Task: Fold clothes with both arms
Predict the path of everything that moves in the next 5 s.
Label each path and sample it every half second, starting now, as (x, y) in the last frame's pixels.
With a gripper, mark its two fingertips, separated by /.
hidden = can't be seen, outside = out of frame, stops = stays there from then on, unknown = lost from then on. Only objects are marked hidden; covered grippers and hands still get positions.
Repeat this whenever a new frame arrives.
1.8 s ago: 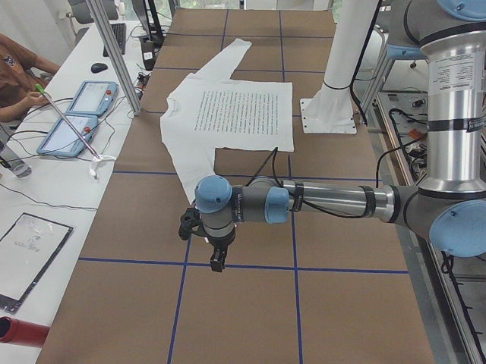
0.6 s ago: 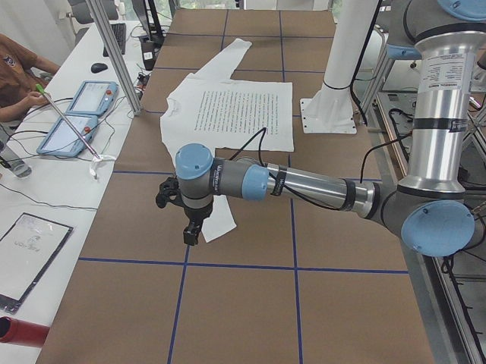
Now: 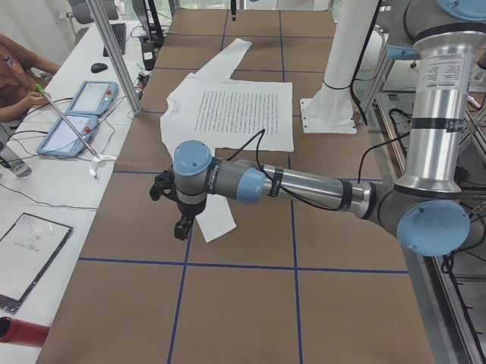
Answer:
robot's right gripper: (236, 20)/(236, 15) (233, 33)/(233, 28) (238, 41)/(237, 35) (240, 43)/(239, 37) (241, 44)/(240, 38) (241, 43)/(241, 41) (238, 42)/(238, 42) (236, 38)/(236, 38) (221, 41)/(221, 41) (204, 44)/(204, 44) (206, 67)/(206, 67)

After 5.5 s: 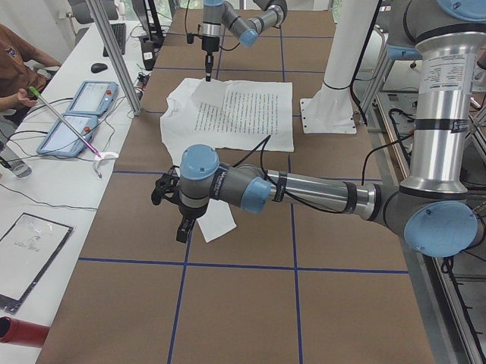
robot's left gripper: (184, 238)/(195, 214) (184, 239)/(196, 214) (184, 239)/(195, 214) (183, 239)/(194, 214) (187, 237)/(195, 212) (210, 231)/(212, 208) (225, 228)/(224, 207) (222, 235)/(221, 214) (215, 239)/(215, 219) (216, 241)/(216, 221) (217, 242)/(217, 223)
robot's right gripper: (208, 84)/(208, 84) (209, 106)/(209, 106) (208, 118)/(208, 118) (209, 124)/(209, 119) (212, 120)/(211, 112) (215, 93)/(217, 84) (220, 65)/(220, 56) (221, 42)/(220, 33) (227, 36)/(225, 27) stops

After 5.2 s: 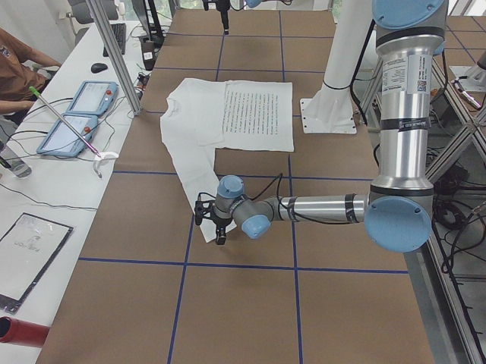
white printed long-sleeve shirt: (219, 127) (219, 127) (219, 127) (219, 126) (219, 126) (219, 124) (220, 120) (222, 113) stops
robot's left gripper: (218, 242)/(218, 224) (219, 242)/(219, 225) (219, 239)/(219, 228) (219, 234)/(219, 229) (219, 219)/(219, 218) (215, 180)/(215, 180) (205, 119)/(205, 118) (203, 66)/(203, 65) (201, 52)/(201, 51) (210, 62)/(210, 61) (222, 75)/(222, 75)
robot's right gripper: (228, 35)/(226, 26) (228, 35)/(226, 26) (228, 35)/(226, 26) (228, 35)/(226, 26) (228, 35)/(227, 26) (235, 32)/(234, 23) (240, 31)/(238, 22) stops

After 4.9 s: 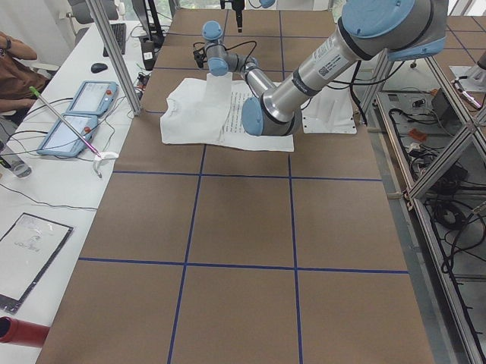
robot's left gripper: (220, 73)/(220, 72) (225, 81)/(225, 81) (231, 81)/(229, 74) (233, 86)/(230, 71) (233, 94)/(231, 78) (236, 109)/(236, 94) (239, 127)/(240, 112) (243, 137)/(243, 122) stops
robot's right gripper: (241, 33)/(240, 24) (240, 34)/(240, 25) (239, 34)/(239, 26) (237, 35)/(236, 27) (242, 48)/(242, 41) (257, 62)/(257, 55) (276, 78)/(276, 70) (289, 86)/(289, 77) stops

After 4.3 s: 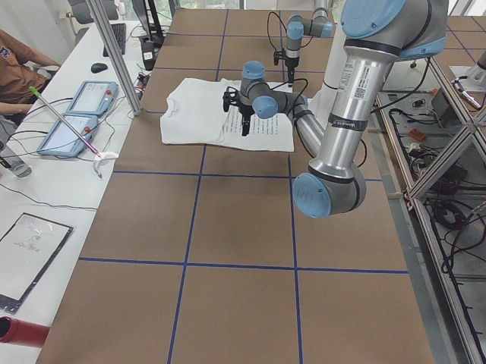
robot's left gripper: (244, 136)/(244, 120) (244, 134)/(245, 119) (245, 133)/(246, 118) (246, 133)/(246, 118) (246, 133)/(246, 118) (246, 133)/(247, 117) (246, 133)/(247, 118) (256, 133)/(255, 118) (278, 130)/(275, 116) (285, 135)/(281, 121) (290, 148)/(285, 135)
robot's right gripper: (290, 87)/(290, 78) (291, 85)/(291, 76) (292, 87)/(291, 79) (291, 88)/(291, 82) (291, 87)/(291, 82) (291, 87)/(291, 83) (290, 85)/(290, 85) (288, 82)/(288, 82) (285, 80)/(285, 80) stops

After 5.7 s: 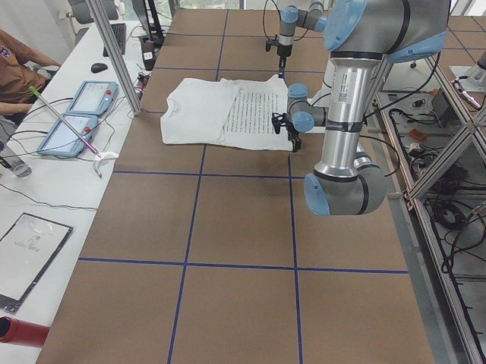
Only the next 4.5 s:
white printed long-sleeve shirt: (226, 114) (226, 114) (226, 114) (226, 114) (226, 113) (226, 113) (227, 111) (231, 110) (239, 111) (244, 111)
robot's left gripper: (294, 152)/(290, 141) (293, 153)/(289, 143) (291, 152)/(288, 143) (292, 149)/(290, 145) (291, 146)/(291, 145) (290, 140)/(290, 140) (293, 128)/(293, 128) (302, 120)/(302, 120) (311, 114)/(311, 114) (306, 106)/(305, 105)
robot's right gripper: (281, 79)/(281, 78) (280, 78)/(280, 78) (280, 78)/(280, 78) (279, 78)/(279, 78) (279, 78)/(279, 78) (278, 77)/(278, 77) (280, 71)/(280, 71) (291, 60)/(291, 60) (295, 53)/(295, 53) (287, 52)/(287, 52)

